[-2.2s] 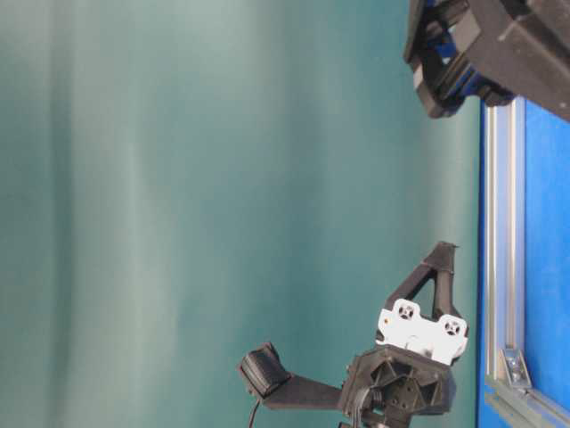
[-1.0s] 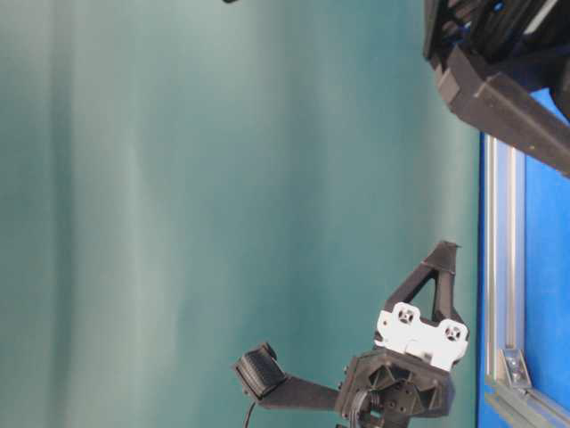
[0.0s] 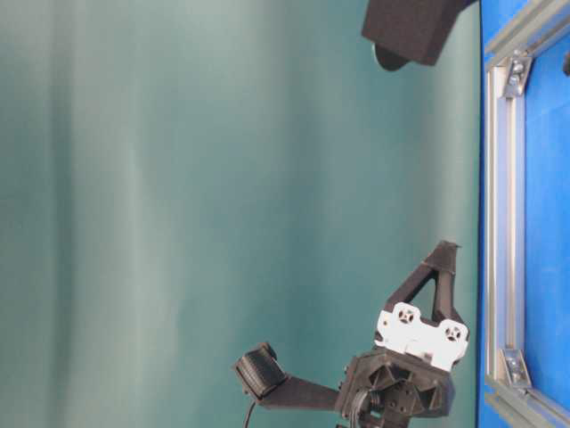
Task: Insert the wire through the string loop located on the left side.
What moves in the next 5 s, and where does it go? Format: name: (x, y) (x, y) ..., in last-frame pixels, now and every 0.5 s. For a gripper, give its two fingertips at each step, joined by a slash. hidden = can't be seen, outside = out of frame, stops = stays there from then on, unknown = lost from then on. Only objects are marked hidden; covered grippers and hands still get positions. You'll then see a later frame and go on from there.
black wire with USB plug: hidden hidden hidden hidden hidden hidden hidden hidden (566, 276) (568, 309) hidden
left gripper: (444, 242)/(455, 244) (447, 243)/(458, 245) (450, 244)/(460, 248) (452, 246)/(463, 250) (452, 246)/(463, 250) (452, 246)/(463, 250) (452, 246)/(463, 250) (453, 247)/(464, 251) stops

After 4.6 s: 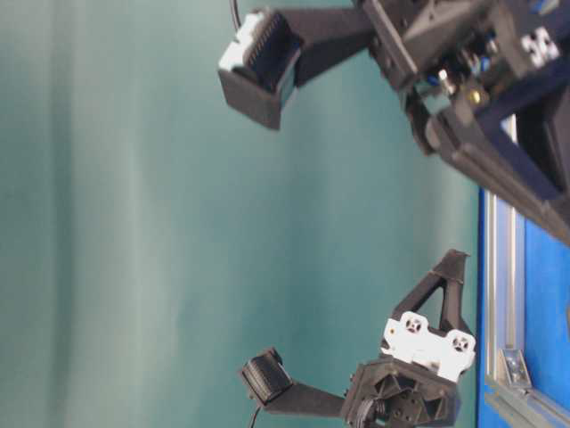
left gripper: (454, 251)/(465, 254) (454, 251)/(465, 254) (454, 251)/(465, 254) (454, 251)/(465, 254) (454, 251)/(465, 254) (454, 251)/(465, 254) (454, 251)/(465, 254) (454, 251)/(465, 254) (454, 251)/(465, 254) (461, 326)/(472, 330) outside

